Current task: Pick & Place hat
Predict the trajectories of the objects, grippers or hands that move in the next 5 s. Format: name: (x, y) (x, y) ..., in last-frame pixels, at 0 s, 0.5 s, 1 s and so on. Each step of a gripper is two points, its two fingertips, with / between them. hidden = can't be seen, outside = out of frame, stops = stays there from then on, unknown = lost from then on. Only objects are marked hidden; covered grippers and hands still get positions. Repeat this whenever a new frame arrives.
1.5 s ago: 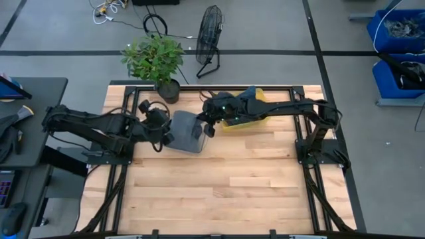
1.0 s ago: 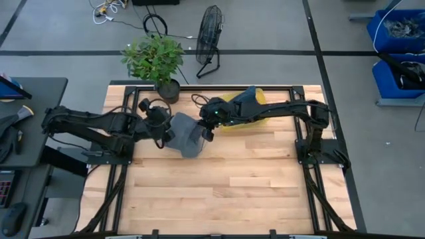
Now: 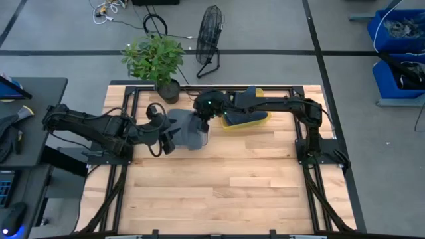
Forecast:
gray beanie hat: (184, 129) (184, 133) (183, 136) (183, 138) (183, 139) stops
clear plastic container: (183, 131) (183, 134) (183, 137) (183, 139) stops
robot's left gripper: (177, 121)/(181, 128) (176, 121)/(180, 128) (174, 117)/(178, 123) (178, 123)/(181, 129) (175, 128)/(179, 133) (171, 135)/(175, 140) (171, 136)/(175, 140) (171, 137)/(175, 141) (174, 132)/(177, 136) (153, 119)/(155, 125) (155, 121)/(157, 128)
robot's right gripper: (194, 113)/(194, 113) (198, 111)/(198, 111) (196, 126)/(196, 125) (196, 131)/(196, 131) (196, 134)/(197, 134) (196, 134)/(196, 133) (196, 134)/(196, 132) (198, 130)/(198, 123) (228, 126)/(228, 121) (246, 129)/(246, 125) (261, 130)/(261, 125)

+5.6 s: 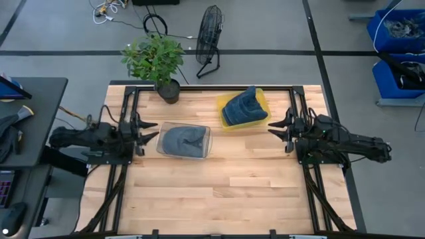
robot's left gripper: (157, 124)/(159, 132) (162, 127)/(163, 134) stops

